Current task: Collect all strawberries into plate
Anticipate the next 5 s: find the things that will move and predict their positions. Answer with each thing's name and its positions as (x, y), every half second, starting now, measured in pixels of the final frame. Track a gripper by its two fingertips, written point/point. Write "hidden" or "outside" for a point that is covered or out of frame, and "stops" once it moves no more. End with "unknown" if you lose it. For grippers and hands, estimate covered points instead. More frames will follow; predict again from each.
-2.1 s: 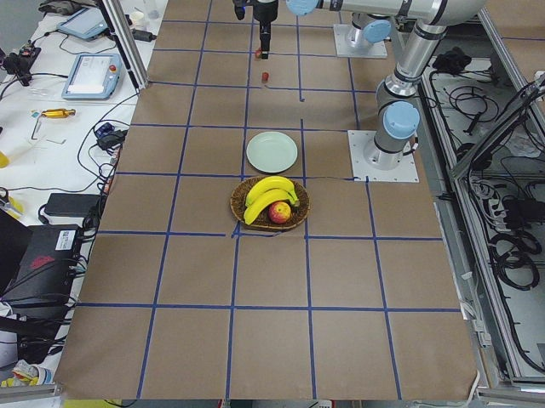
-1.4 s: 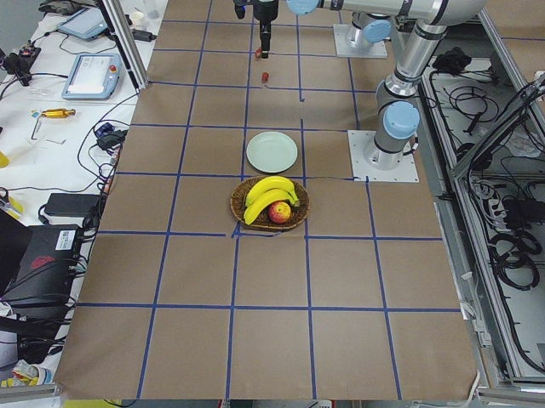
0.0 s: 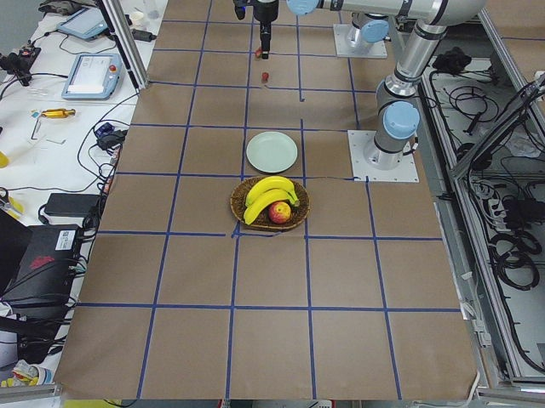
red strawberry: hidden hidden hidden hidden hidden hidden (255, 44) (262, 62) (274, 90) (278, 99) (278, 101)
robot's right gripper: outside (257, 20)/(262, 9) (257, 39)/(270, 32) (255, 46)/(272, 43) (258, 51)/(274, 49) (261, 51)/(267, 51) (251, 44)/(256, 42) (272, 78)/(275, 73) (278, 101)/(280, 96) (271, 88)/(277, 76) (255, 56)/(264, 45)

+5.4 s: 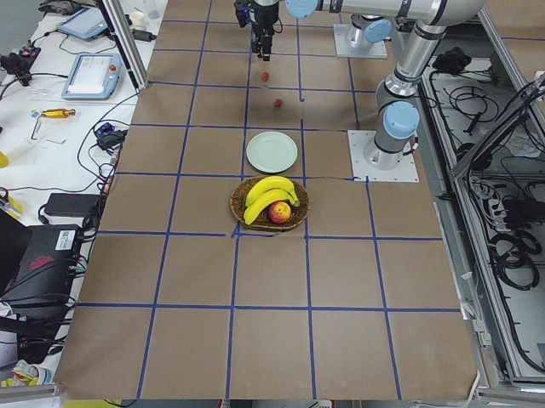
red strawberry: (265, 76) (265, 76) (265, 76) (265, 76) (265, 76) (265, 76) (265, 77) (265, 77) (263, 80) (260, 85) (256, 91)
red strawberry: (261, 54) (260, 53) (259, 53) (262, 62) (269, 81) (270, 91) stops
robot's right gripper: (261, 58)/(271, 47) (260, 58)/(270, 47) (261, 58)/(268, 52) (257, 62)/(260, 59) (270, 87)/(272, 83) (271, 94)/(274, 87) (265, 78)/(272, 66) (266, 79)/(273, 66) (266, 82)/(271, 74) (259, 79)/(262, 75) (258, 94)/(261, 91)

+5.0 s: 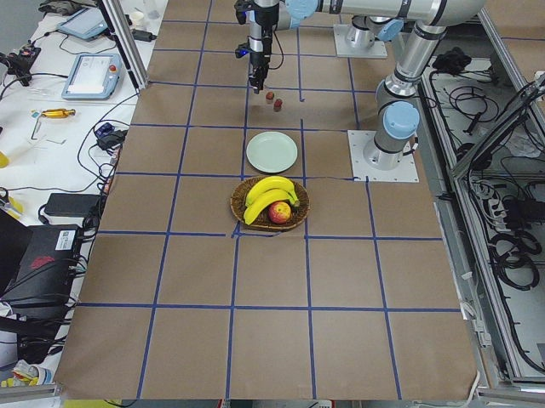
red strawberry: (256, 90) (258, 101) (260, 109) (260, 109) (260, 109) (260, 109) (260, 109) (260, 109) (261, 115) (268, 138) (272, 152)
robot's left gripper: (267, 63)/(267, 47) (267, 63)/(267, 47) (267, 63)/(267, 46) (267, 63)/(267, 47) (267, 74)/(266, 59) (266, 100)/(264, 86) (264, 115)/(260, 101) (263, 115)/(261, 107) (259, 114)/(258, 108) (267, 140)/(267, 134) (274, 147)/(272, 136)
robot's right gripper: (257, 93)/(261, 90) (264, 107)/(268, 102) (260, 69)/(266, 58) (262, 11)/(266, 0) outside stops

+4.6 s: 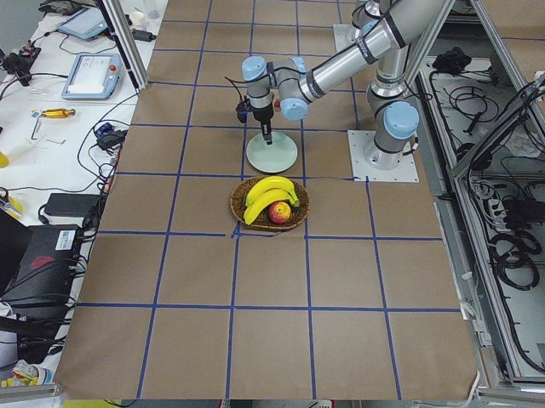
red strawberry: (268, 140) (272, 154) stops
red strawberry: (278, 103) (278, 103) (278, 103) (278, 103) (277, 103) (273, 115) (276, 135) (284, 146) (283, 149) (282, 151) (282, 153)
robot's left gripper: (269, 144)/(269, 138) (273, 145)/(271, 133) (271, 109)/(268, 95) (280, 108)/(277, 96) (278, 108)/(277, 102) (272, 116)/(272, 111) (274, 142)/(274, 136) (275, 133)/(273, 120) (268, 102)/(264, 88) (269, 102)/(266, 89) (270, 100)/(268, 95)

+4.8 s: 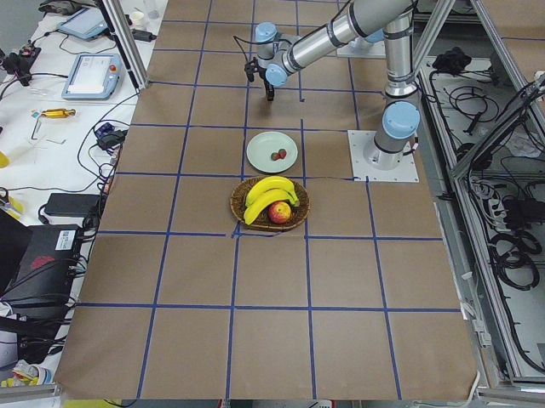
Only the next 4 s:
red strawberry: (270, 97) (272, 114) (274, 132) (277, 146) (283, 146) (288, 147) stops
robot's left gripper: (271, 102)/(268, 94) (267, 102)/(266, 97) (268, 132)/(268, 127) (272, 142)/(271, 131) (262, 100)/(263, 85) (255, 65)/(257, 49) (247, 56)/(250, 39) stops

